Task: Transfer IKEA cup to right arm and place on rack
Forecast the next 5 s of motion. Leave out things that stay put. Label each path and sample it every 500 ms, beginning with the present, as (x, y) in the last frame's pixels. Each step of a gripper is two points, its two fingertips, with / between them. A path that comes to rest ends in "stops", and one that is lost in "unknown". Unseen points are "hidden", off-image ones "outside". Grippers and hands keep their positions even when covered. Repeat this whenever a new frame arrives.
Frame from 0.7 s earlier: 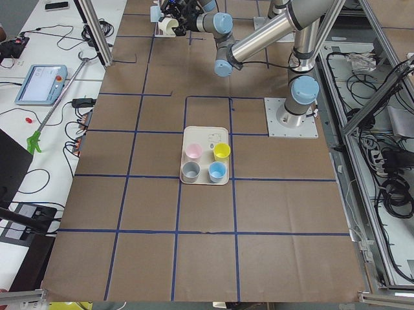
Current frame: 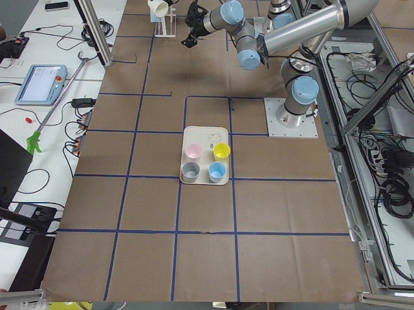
robot's left gripper: (182, 43)/(188, 27) (189, 48)/(190, 31) (193, 45)/(193, 31) (190, 44)/(192, 31) (188, 53)/(190, 40) (188, 48)/(190, 35) (188, 47)/(190, 34) (189, 51)/(191, 38) stops
robot's right gripper: (152, 2)/(157, 11) outside outside outside outside outside outside outside outside outside outside

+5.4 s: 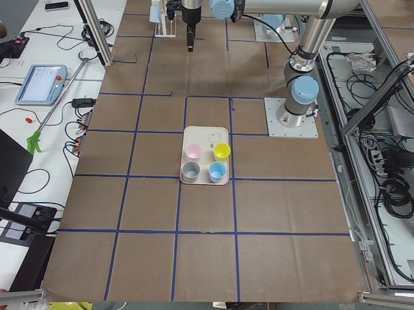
robot's right gripper: outside outside outside outside outside outside outside outside stops

